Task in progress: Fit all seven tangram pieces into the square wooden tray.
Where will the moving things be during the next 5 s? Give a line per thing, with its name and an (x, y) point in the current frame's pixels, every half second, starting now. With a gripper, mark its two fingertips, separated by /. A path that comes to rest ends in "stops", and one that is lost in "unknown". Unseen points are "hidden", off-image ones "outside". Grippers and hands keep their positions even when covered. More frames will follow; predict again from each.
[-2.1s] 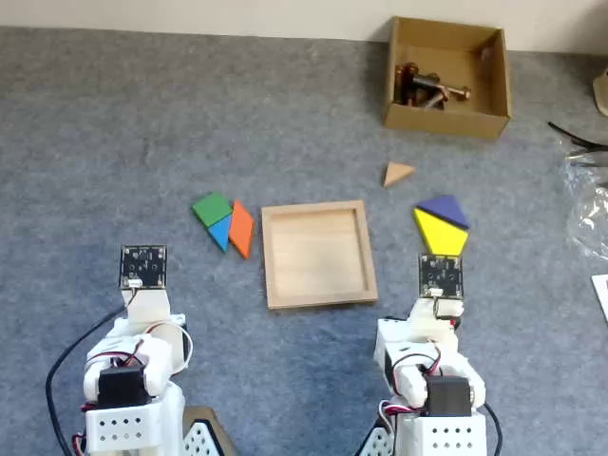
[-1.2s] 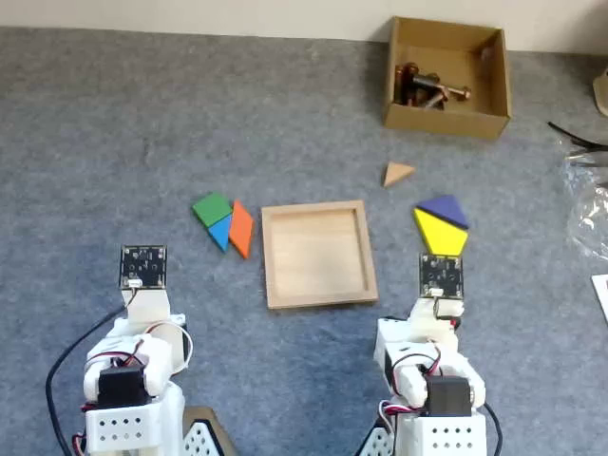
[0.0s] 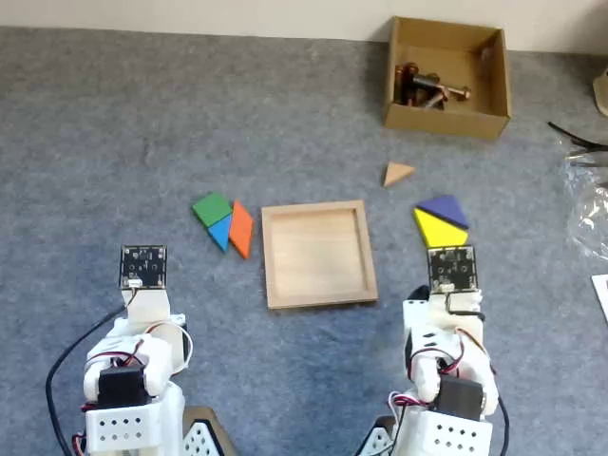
right gripper: (439, 315)/(448, 315) (437, 322)/(447, 322) (426, 327)/(436, 325) (425, 325)/(435, 325) (434, 322)/(444, 321) (455, 313)/(465, 313) (461, 289)/(474, 289) (453, 281)/(472, 282) (439, 291)/(464, 293) (425, 300)/(456, 305) (418, 305)/(451, 309)

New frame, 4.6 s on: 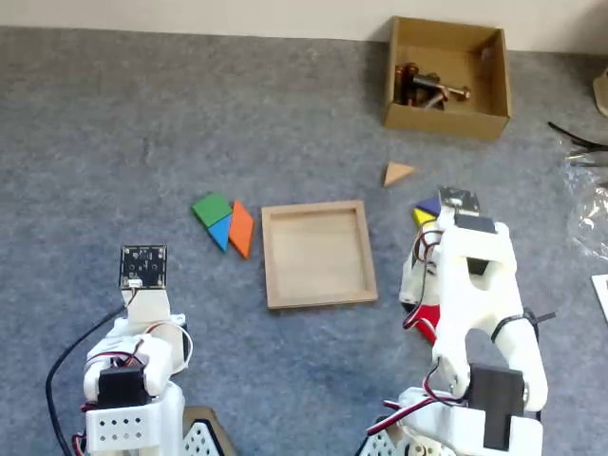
right gripper: (422, 302)/(454, 307) (417, 305)/(450, 310) (413, 309)/(447, 313) (413, 311)/(448, 314) (417, 311)/(453, 314) (417, 311)/(453, 314) (418, 311)/(454, 314) (420, 311)/(454, 314) (422, 313)/(455, 312) (424, 314)/(455, 310) (428, 305)/(458, 299)

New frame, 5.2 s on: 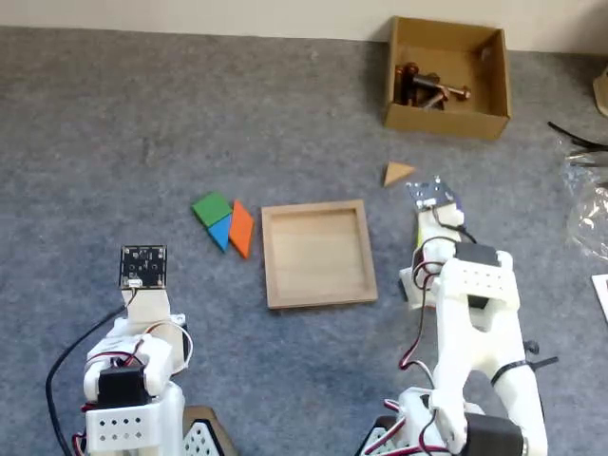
red large triangle: hidden hidden hidden hidden (357, 257) (347, 257) (349, 254) (353, 254) (361, 245) (358, 249) (356, 251)
right gripper: (430, 299)/(461, 293) (413, 299)/(443, 289) (388, 299)/(415, 285) (363, 274)/(392, 265) (342, 254)/(372, 252) (333, 254)/(363, 251) (334, 254)/(364, 248) (338, 252)/(368, 249) (343, 244)/(373, 241) (341, 241)/(377, 239) (350, 239)/(386, 237)

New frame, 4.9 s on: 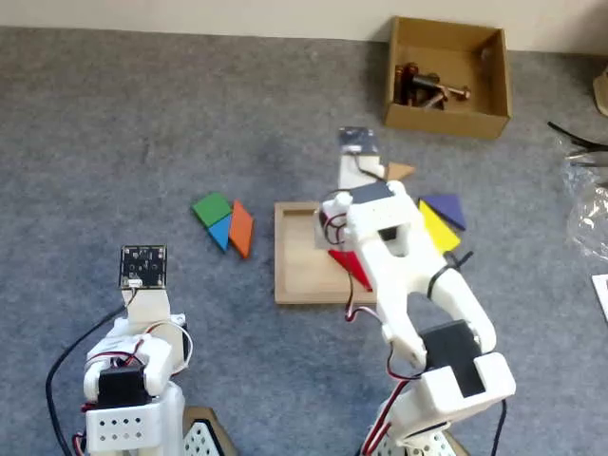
right gripper: (341, 240)/(378, 238) (384, 233)/(420, 231) (396, 232)/(432, 234) (408, 232)/(444, 237) (419, 232)/(454, 239) (421, 231)/(457, 238) (419, 233)/(455, 239) (418, 236)/(453, 241) (423, 239)/(455, 239) (425, 244)/(456, 241) (423, 233)/(452, 228)

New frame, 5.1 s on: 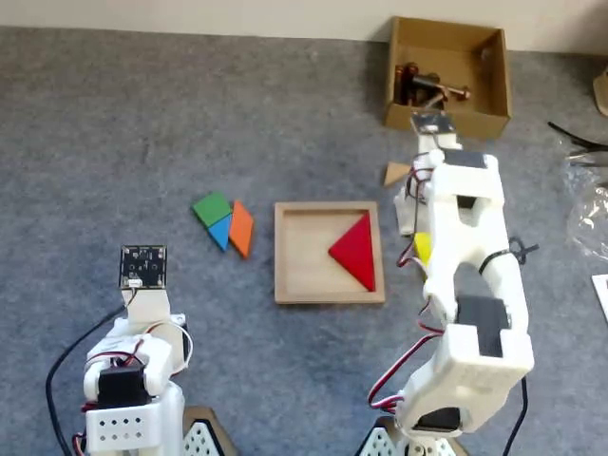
right gripper: (422, 230)/(451, 225) (420, 231)/(448, 220) (427, 240)/(455, 227) (432, 251)/(463, 235) (427, 255)/(462, 237) (425, 255)/(459, 239) (423, 255)/(457, 240) (423, 253)/(457, 243) (423, 253)/(456, 245) (423, 254)/(455, 247) (419, 261)/(450, 255)

